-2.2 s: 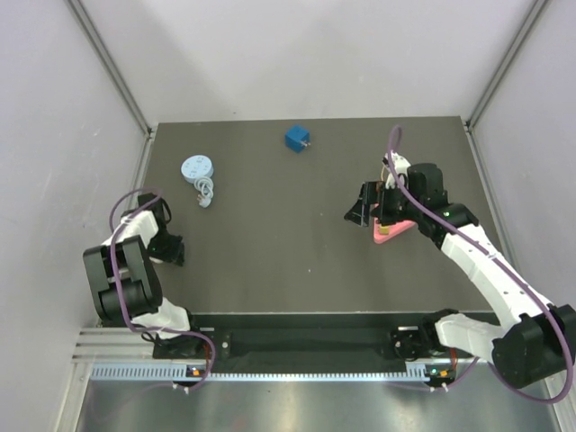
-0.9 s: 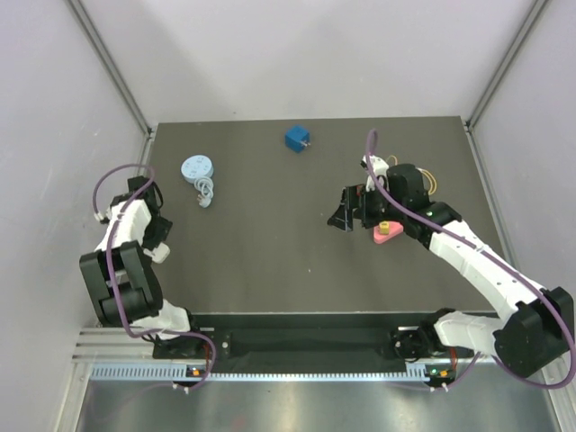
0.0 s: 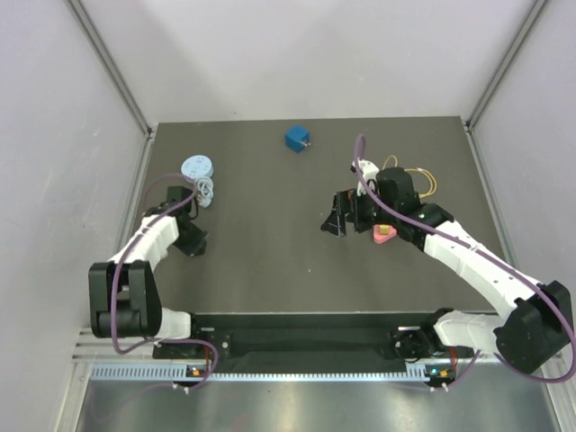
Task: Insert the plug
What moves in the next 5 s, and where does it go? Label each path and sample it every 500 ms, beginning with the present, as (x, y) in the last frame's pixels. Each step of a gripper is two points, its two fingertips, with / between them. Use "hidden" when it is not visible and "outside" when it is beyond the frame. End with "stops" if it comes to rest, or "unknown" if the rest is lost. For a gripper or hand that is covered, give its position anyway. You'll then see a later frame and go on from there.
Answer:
white plug adapter: (159, 254) (159, 254) (158, 252) (157, 249) (164, 250) (175, 251) (180, 252) (180, 252) (187, 247) (232, 224) (254, 216)
robot's left gripper: (202, 252)/(202, 252) (170, 248)/(185, 229) (148, 264)/(164, 244) (141, 252)/(157, 235) (159, 251)/(171, 239) (199, 245)/(213, 233) (172, 250)/(190, 228) (171, 264)/(188, 244) (175, 257)/(189, 241) (229, 228)/(239, 209) (255, 226)/(262, 206)
robot's right gripper: (322, 228)/(345, 219) (316, 237)/(339, 227) (311, 240)/(332, 229) (308, 243)/(327, 230) (309, 243)/(328, 231) (317, 243)/(340, 233) (309, 253)/(332, 242) (308, 255)/(330, 242) (309, 250)/(333, 240) (290, 232)/(312, 226) (247, 223)/(268, 215)

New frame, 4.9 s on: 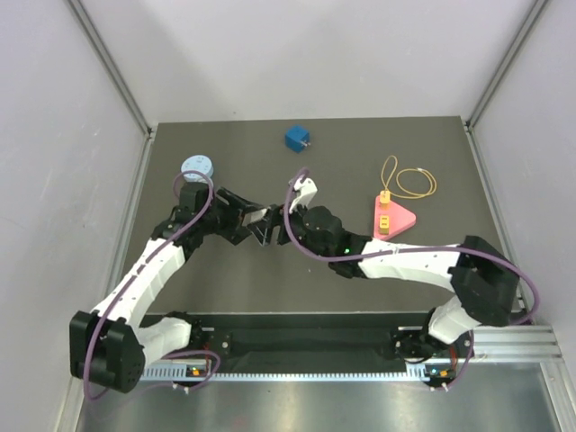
white plug adapter: (256, 217) (261, 216) (270, 215) (287, 220) (305, 241) (311, 249) (312, 249) (313, 250) (314, 249) stops
robot's left gripper: (254, 228)/(261, 207) (258, 224)/(263, 203) (258, 223)/(265, 202) (276, 229)/(286, 212) (276, 214)/(284, 211) (292, 234)/(297, 237) (297, 243)/(300, 247) (300, 251)/(300, 251) stops
robot's right gripper: (249, 225)/(270, 217) (248, 216)/(262, 211) (251, 211)/(254, 209) (273, 221)/(275, 219) (293, 246)/(295, 243) (298, 252)/(298, 250) (299, 252)/(300, 249) (300, 253)/(300, 250) (305, 252)/(306, 243) (306, 247)/(306, 240) (304, 246)/(304, 244)

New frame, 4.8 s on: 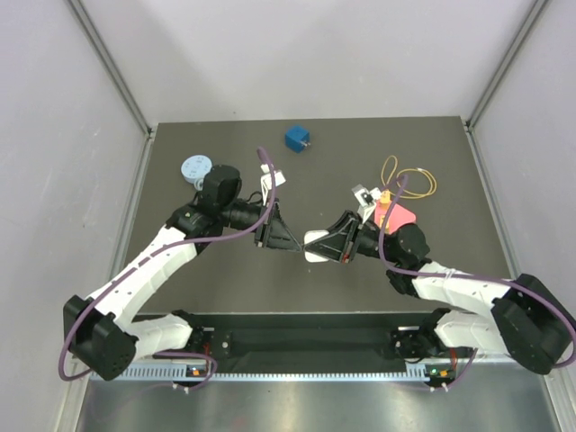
white plug adapter: (317, 246) (318, 249) (319, 247) (327, 239) (335, 235) (340, 235) (340, 232) (346, 233) (356, 228) (348, 216) (320, 216)
round light-blue power socket with cord: (198, 175) (198, 175) (198, 175) (198, 175) (198, 175) (199, 175) (201, 176) (216, 196) (269, 237) (281, 245) (282, 245)
robot's left gripper: (302, 248)/(302, 248) (301, 250)/(301, 250) (301, 247)/(302, 250) (291, 225)/(301, 230) (204, 197)/(222, 191) (194, 193)/(210, 187) (208, 190)/(210, 189) (217, 206)/(217, 206) (271, 259)/(271, 259) (278, 243)/(296, 242) (222, 233)/(238, 215)
robot's right gripper: (304, 244)/(304, 242) (305, 246)/(304, 245) (306, 246)/(305, 245) (315, 239)/(315, 238) (326, 228)/(328, 226) (329, 232)/(331, 230) (328, 229)/(330, 227) (334, 230)/(336, 229) (347, 227)/(350, 225) (344, 217)/(347, 216) (292, 203)/(295, 201)

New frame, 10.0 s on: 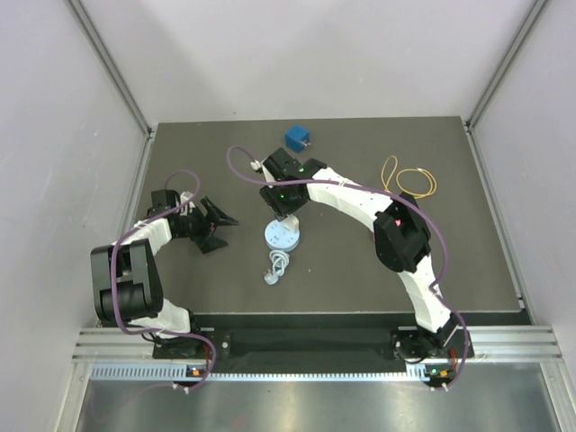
robot's right gripper: (279, 219)/(290, 211) (288, 229)/(294, 225) (285, 227)/(290, 223) (287, 227)/(290, 225) (287, 227)/(290, 224) (286, 228)/(289, 226) (284, 229)/(287, 226) (279, 225)/(294, 215) (294, 171)/(314, 168) (296, 145)/(315, 149) (289, 135)/(306, 140)

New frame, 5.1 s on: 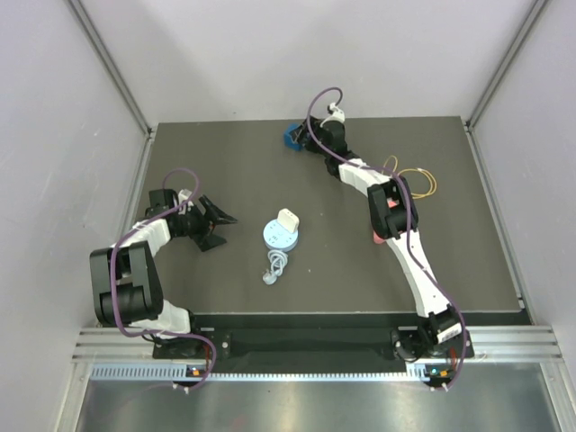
blue cube adapter: (295, 137) (287, 137) (275, 155) (238, 195) (238, 210) (242, 225) (242, 228) hidden hidden (258, 194) (305, 197)
robot's left gripper: (226, 239)/(236, 221) (226, 239)/(236, 220) (215, 232)/(228, 215) (203, 223)/(218, 207) (203, 209)/(217, 193) (187, 210)/(205, 190) (168, 214)/(178, 190) (177, 217)/(184, 194) (179, 218)/(186, 197) (192, 194)/(203, 177) (270, 179)/(278, 180)
robot's right gripper: (290, 134)/(306, 140) (290, 135)/(297, 138) (277, 156)/(283, 157) (244, 190)/(249, 191) (246, 183)/(246, 183) (243, 189)/(259, 184) (220, 229)/(244, 220) (231, 234)/(256, 226) (231, 234)/(248, 227) (250, 200)/(264, 191) (313, 200)/(317, 188)

